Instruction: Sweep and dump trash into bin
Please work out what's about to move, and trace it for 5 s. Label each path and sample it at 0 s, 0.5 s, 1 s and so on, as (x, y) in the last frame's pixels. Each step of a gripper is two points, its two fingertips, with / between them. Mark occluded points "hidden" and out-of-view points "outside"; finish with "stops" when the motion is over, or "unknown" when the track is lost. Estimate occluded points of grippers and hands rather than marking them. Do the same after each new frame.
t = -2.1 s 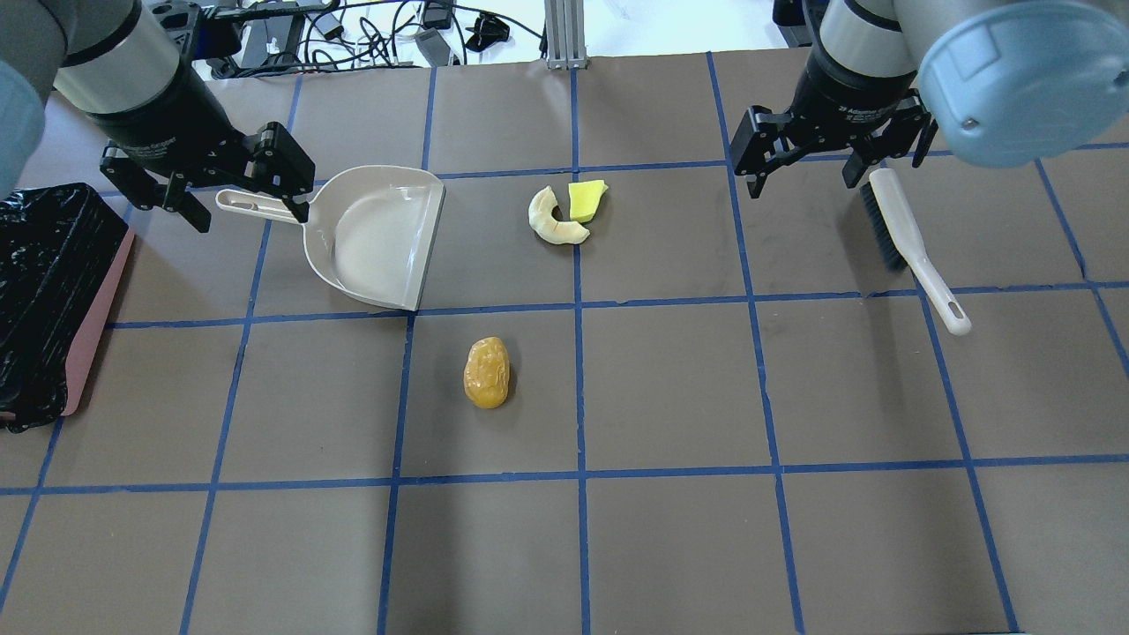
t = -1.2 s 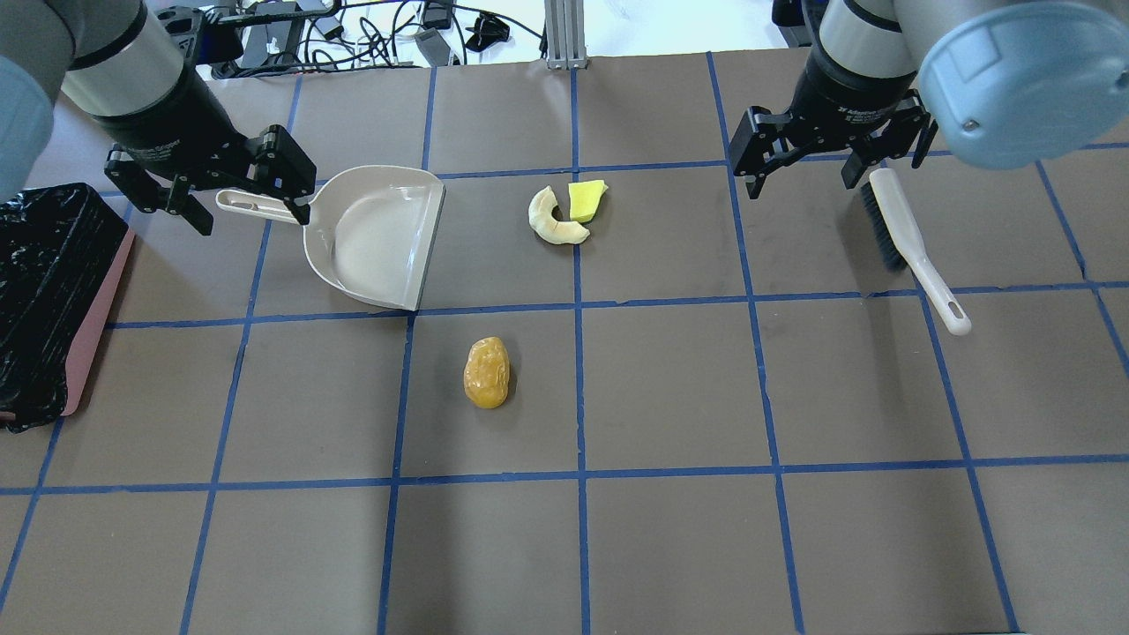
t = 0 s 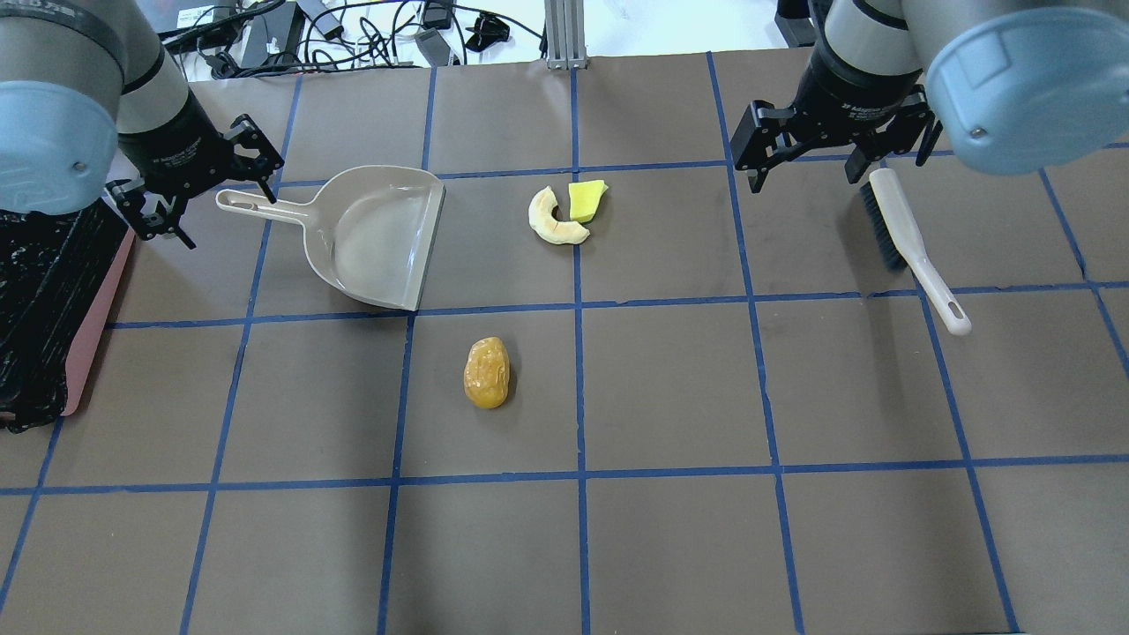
beige dustpan: (356, 233) (356, 233) (356, 233) (356, 233) (356, 233) (356, 233) (357, 231) (358, 227) (358, 226) (364, 217) (373, 203)
robot's left gripper: (197, 242)/(269, 201) (204, 240)/(251, 185) (229, 216)/(249, 159) (232, 205)/(242, 149) (239, 211)/(252, 160) (240, 236)/(256, 189) (246, 235)/(261, 197) (264, 216)/(271, 194) (265, 216)/(271, 198) (262, 209)/(268, 191) (271, 186)/(276, 168)
robot's right gripper: (756, 185)/(845, 177) (759, 185)/(847, 176) (764, 192)/(849, 181) (821, 199)/(902, 188) (861, 232)/(938, 218) (883, 251)/(957, 240) (896, 275)/(969, 262) (916, 277)/(987, 261) (915, 295)/(985, 280) (912, 304)/(980, 292) (910, 316)/(976, 307)

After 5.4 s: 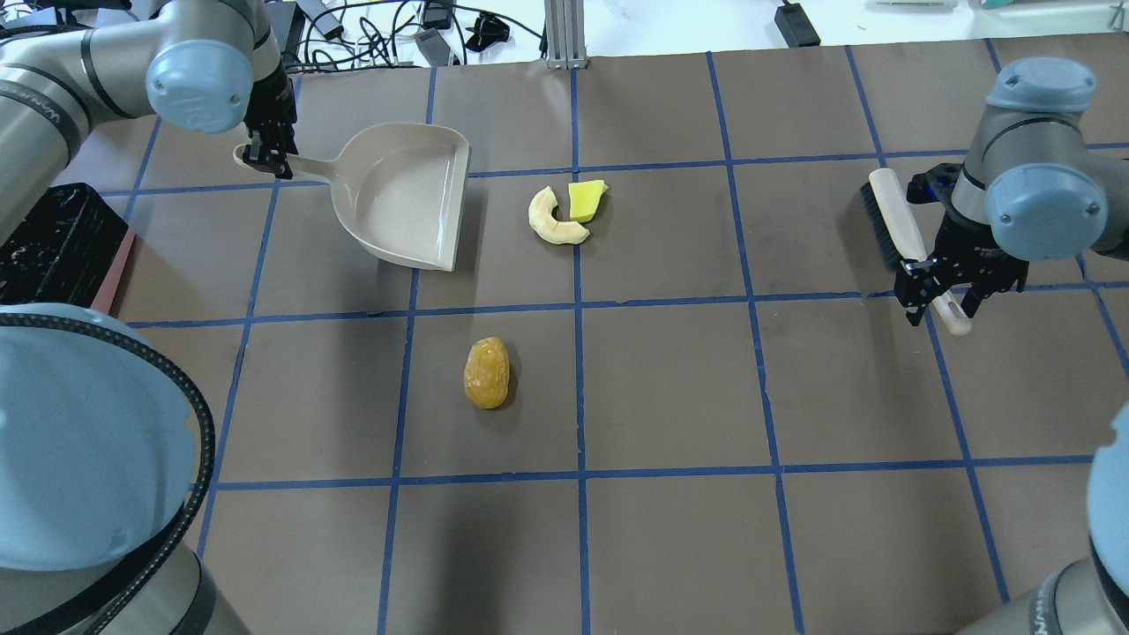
beige dustpan: (381, 192) (400, 194) (418, 191) (435, 175) (446, 177) (455, 190) (463, 204) (473, 213) (483, 214) (493, 214) (505, 209)
white hand brush with black bristles: (907, 242) (908, 242) (906, 244) (866, 223) (799, 215) (731, 223) (662, 231) (606, 240) (568, 249) (544, 254) (545, 253)
pale curved peel piece: (554, 219) (554, 219) (554, 219) (554, 219) (555, 220) (557, 223) (559, 226) (558, 226) (535, 227) (510, 231) (506, 231)
robot's left gripper: (285, 177)/(290, 159) (305, 179)/(310, 162) (328, 177)/(331, 159) (348, 163)/(350, 145) (358, 168)/(359, 149) (370, 195)/(372, 177) (376, 209)/(378, 191) (383, 205)/(386, 187) (392, 205)/(394, 187) (409, 204)/(413, 186) (422, 199)/(426, 181)
robot's right gripper: (913, 320)/(963, 313) (927, 308)/(950, 304) (927, 311)/(946, 308) (885, 284)/(905, 281) (809, 282)/(829, 281) (732, 292)/(751, 292) (656, 300)/(675, 302) (598, 297)/(616, 298) (563, 309)/(581, 311) (520, 313)/(539, 316) (524, 314)/(543, 316)

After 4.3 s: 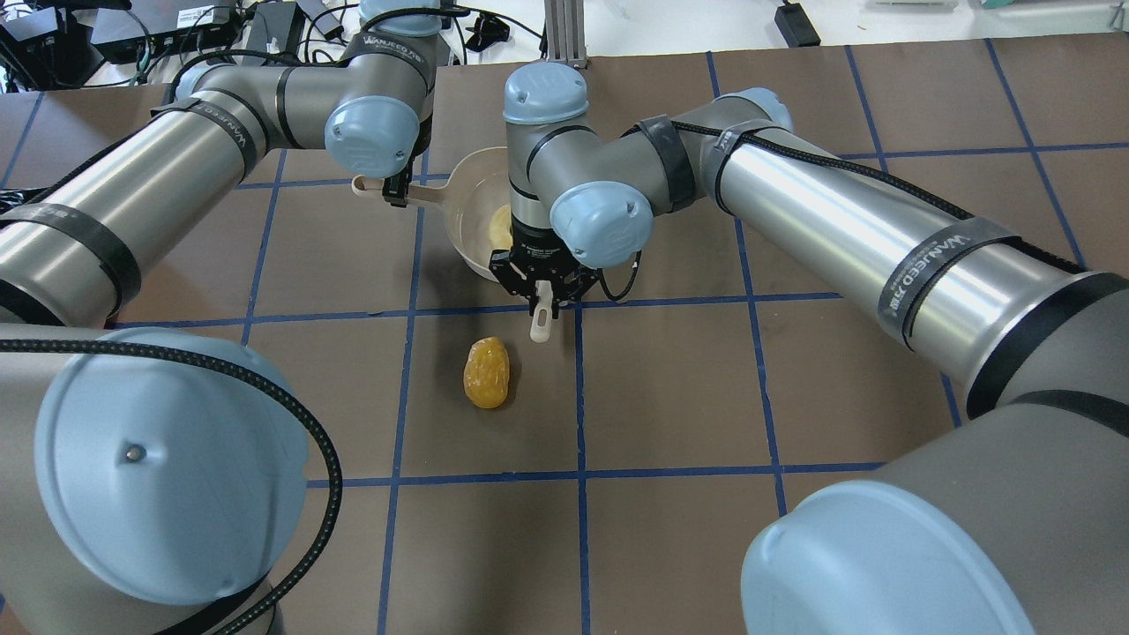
beige dustpan: (489, 215) (500, 211) (509, 201) (501, 176) (456, 165) (408, 217) (371, 277) (352, 316) (343, 336) (370, 340) (396, 345)
white hand brush with black bristles: (543, 254) (544, 253) (555, 252) (583, 253) (601, 272) (592, 320) (580, 373) (571, 419) (562, 442) (544, 449) (521, 451)
pale curved peel piece: (512, 231) (507, 231) (506, 227) (498, 212) (451, 201) (398, 251) (359, 309) (342, 348) (336, 369) (362, 375) (388, 380)
yellow sponge piece: hidden hidden hidden (520, 184) (476, 168) (428, 218) (391, 276) (369, 315) (359, 336) (384, 341) (409, 348)
robot's left gripper: (398, 205)/(401, 187) (419, 200)/(423, 182) (423, 197)/(427, 179) (417, 180)/(420, 161) (355, 164)/(359, 144) (304, 206)/(312, 187) (249, 275)/(257, 256) (234, 322)/(240, 302) (231, 340)/(235, 318) (262, 345)/(266, 323) (291, 353)/(294, 331)
robot's right gripper: (535, 312)/(553, 314) (512, 316)/(531, 319) (549, 309)/(569, 311) (576, 311)/(597, 312) (605, 333)/(627, 333) (578, 377)/(601, 379) (569, 422)/(591, 424) (567, 470)/(589, 472) (548, 489)/(569, 492) (532, 492)/(553, 496) (500, 493)/(520, 498)

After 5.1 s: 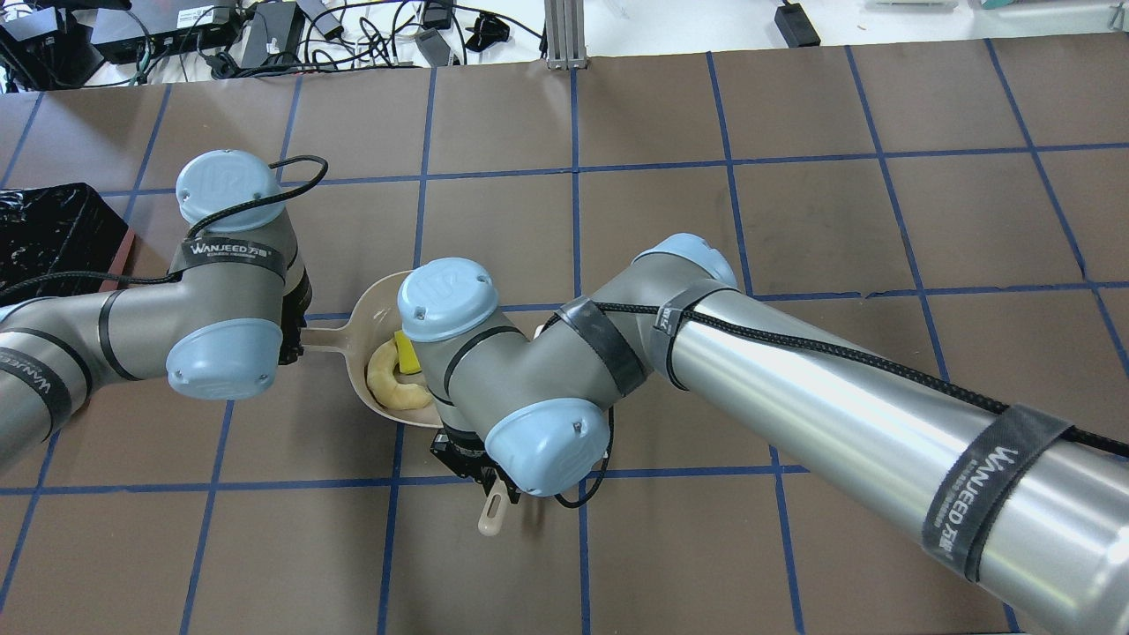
beige dustpan: (400, 346) (418, 345) (429, 338) (440, 320) (435, 281) (415, 244) (352, 215) (248, 203) (153, 214) (79, 232) (28, 244)
white hand brush with black bristles: (515, 450) (474, 448) (452, 436) (494, 416) (579, 351) (672, 285) (772, 225) (830, 204) (863, 197) (883, 196) (902, 213)
pale curved peel piece: (393, 381) (404, 381) hidden hidden hidden (414, 275) (352, 248) (248, 237) (152, 250) (85, 266) hidden
yellow sponge piece: (413, 349) hidden (443, 312) hidden hidden (412, 229) (351, 204) (250, 193) (156, 208) (92, 226) hidden
orange-brown potato-like lump: hidden hidden hidden hidden hidden (454, 231) (391, 200) (287, 187) (191, 199) (116, 220) (36, 232)
robot's left gripper: (296, 353)/(299, 331) (316, 352)/(319, 330) (340, 344)/(343, 322) (361, 327)/(364, 305) (365, 305)/(368, 283) (314, 260)/(317, 239) (251, 239)/(254, 217) (143, 223)/(147, 202) (43, 238)/(50, 216) outside outside
robot's right gripper: (495, 492)/(514, 497) (447, 488)/(466, 494) (432, 479)/(451, 484) (481, 462)/(501, 466) (551, 423)/(573, 425) (669, 347)/(692, 347) (782, 292)/(804, 290) (850, 267)/(871, 264) (877, 259)/(896, 257) (890, 262)/(910, 261) (914, 278)/(934, 276)

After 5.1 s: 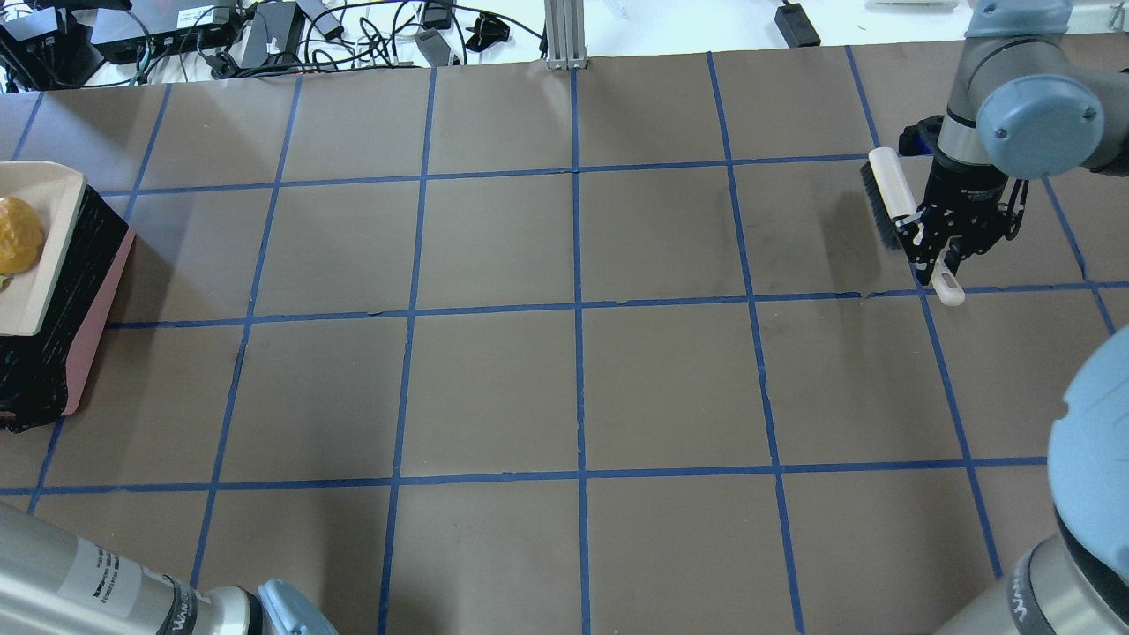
beige dustpan: (14, 247) (3, 193) hidden hidden (5, 213) hidden hidden (25, 169) (68, 151) (166, 147) (256, 154)
white hand brush with black bristles: (907, 217) (905, 242) stops
robot's left gripper: outside outside outside outside outside outside outside outside outside (54, 124)/(63, 103) (155, 146)/(162, 128)
robot's right gripper: (923, 282)/(943, 280) (920, 309)/(940, 307) (921, 307)/(940, 305) (909, 299)/(946, 296) (908, 294)/(953, 290) (911, 241)/(986, 233) (881, 205)/(963, 197) (845, 186)/(932, 181) (796, 187)/(884, 181) (761, 186)/(848, 182) (758, 185)/(845, 182)

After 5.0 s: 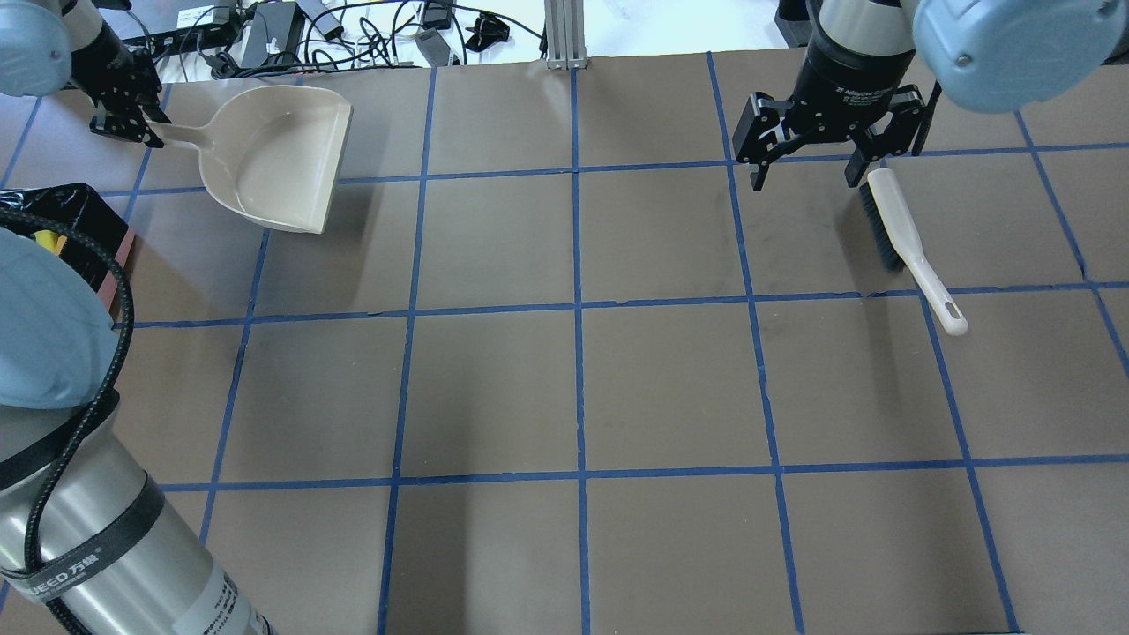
beige dustpan: (256, 153) (299, 164) (329, 187) (345, 211) (359, 225) (358, 229) stops
robot's left gripper: (155, 145)/(162, 127) (201, 167)/(205, 150) (234, 186)/(238, 168) (255, 212)/(259, 194) (269, 225)/(273, 207) (265, 225)/(269, 206) (266, 230)/(271, 212) (259, 229)/(266, 203) (235, 217)/(245, 170) (196, 163)/(204, 103) (178, 125)/(198, 62)

